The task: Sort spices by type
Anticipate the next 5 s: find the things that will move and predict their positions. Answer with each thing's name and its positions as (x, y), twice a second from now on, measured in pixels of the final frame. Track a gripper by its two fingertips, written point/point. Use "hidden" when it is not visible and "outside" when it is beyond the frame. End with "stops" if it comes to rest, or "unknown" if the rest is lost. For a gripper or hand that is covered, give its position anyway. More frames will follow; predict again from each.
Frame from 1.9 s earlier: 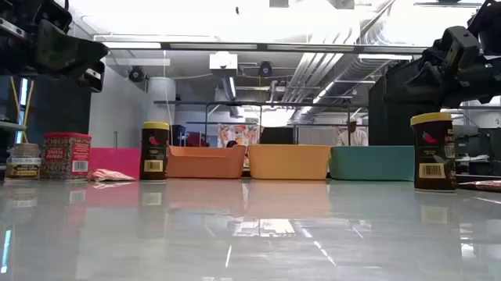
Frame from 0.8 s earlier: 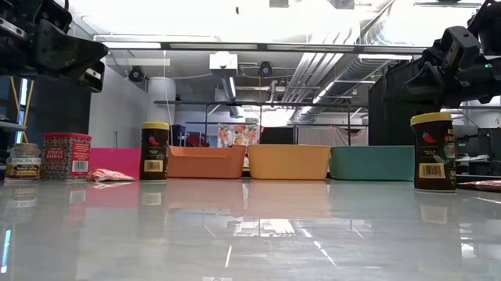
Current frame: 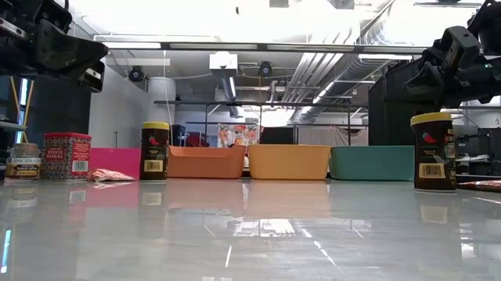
robot's left gripper: (106, 49)/(106, 49) (106, 49)/(106, 49) (106, 49)/(106, 49) (106, 49)/(106, 49) outside outside (151, 42)/(153, 31) (170, 91)/(167, 84) (169, 118)/(162, 118) (164, 131)/(154, 127) (166, 142)/(158, 141)

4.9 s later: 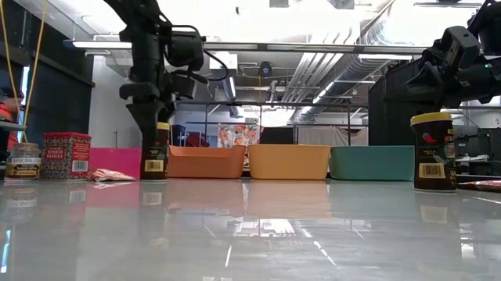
dark seasoning canister with yellow lid: (154, 151) (153, 151) (179, 94) (134, 108) (140, 123) (145, 137) (151, 151) stops
robot's left gripper: (163, 144)/(154, 143) (161, 142)/(155, 141) (178, 84)/(178, 84) (131, 104)/(140, 105) (142, 129)/(153, 130) (147, 145)/(160, 145) (146, 144)/(159, 145) (144, 144)/(160, 145) (151, 132)/(168, 131) (157, 99)/(173, 96) (210, 32)/(214, 6)
robot's right gripper: (383, 99)/(383, 99) (383, 99)/(383, 99) (383, 99)/(383, 99) (383, 99)/(383, 99) (383, 99)/(383, 99) (383, 99)/(383, 99) (383, 99)/(383, 99) (383, 99)/(383, 99) (383, 99)/(383, 99) (383, 99)/(383, 99) (380, 88)/(380, 88)

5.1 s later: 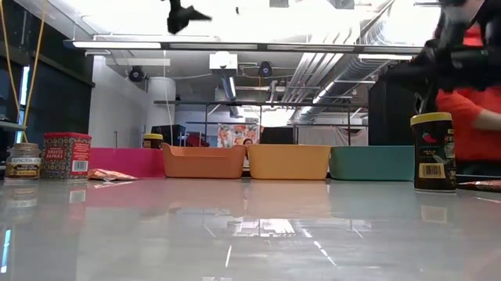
dark seasoning canister with yellow lid: (434, 153) (434, 153) (434, 153) (402, 153) (371, 153) (330, 153) (256, 153) (198, 153) (180, 152) stops
robot's left gripper: (210, 14)/outside outside outside outside outside outside outside outside outside (192, 71)/(188, 56) (191, 123)/(180, 118)
robot's right gripper: (377, 73)/(377, 73) (379, 44)/(379, 44) (363, 19)/(363, 19) (440, 100)/(440, 100) (418, 125)/(418, 125) (322, 131)/(322, 131) (258, 132)/(258, 132) (193, 120)/(193, 120) (223, 102)/(223, 102) (359, 106)/(359, 106) (403, 121)/(403, 121)

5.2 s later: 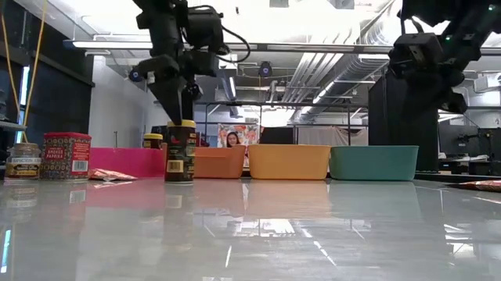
dark seasoning canister with yellow lid: (180, 152) (180, 152) (172, 132) (154, 103) (147, 131) (150, 143) (150, 144) (151, 144) (151, 144) (150, 152) (149, 153)
robot's left gripper: (190, 129)/(179, 125) (188, 144)/(178, 141) (178, 124)/(174, 119) (138, 101)/(147, 100) (143, 131)/(153, 131) (146, 138)/(159, 138) (145, 138)/(158, 138) (147, 137)/(159, 138) (146, 137)/(160, 138) (144, 137)/(161, 137) (144, 117)/(161, 116)
robot's right gripper: (400, 122)/(400, 122) (390, 115)/(390, 115) (388, 115)/(388, 115) (385, 115)/(385, 115) (385, 115)/(385, 115) (379, 110)/(379, 110) stops

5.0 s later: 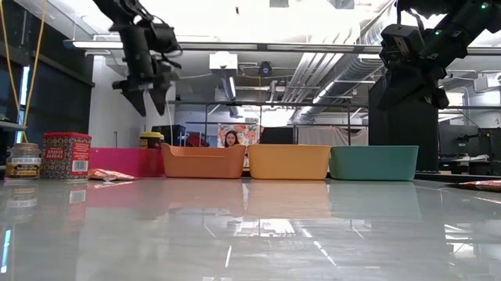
dark seasoning canister with yellow lid: hidden hidden hidden hidden hidden hidden hidden (59, 138) (89, 142) (139, 148) (149, 149)
robot's left gripper: (144, 115)/(161, 113) (176, 23)/outside outside outside outside outside outside (3, 68)/(3, 68) (136, 101)/(136, 101) (154, 111)/(154, 111) (163, 77)/(161, 76)
robot's right gripper: (379, 110)/(379, 110) (375, 105)/(375, 105) stops

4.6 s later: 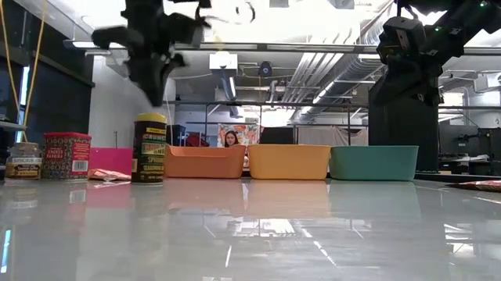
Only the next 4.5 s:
dark seasoning canister with yellow lid: (149, 149) (149, 149) (149, 149) (149, 149) (147, 150) (156, 116) (153, 102) (135, 117) (129, 134) (132, 141)
robot's left gripper: (159, 101)/(159, 101) (163, 79)/(158, 76) (169, 91)/(157, 82) (160, 126)/(147, 123) (167, 134)/(158, 133) (164, 111)/(157, 109) (140, 79)/(148, 80) (129, 101)/(141, 104) (127, 124)/(140, 127) (127, 132)/(143, 135)

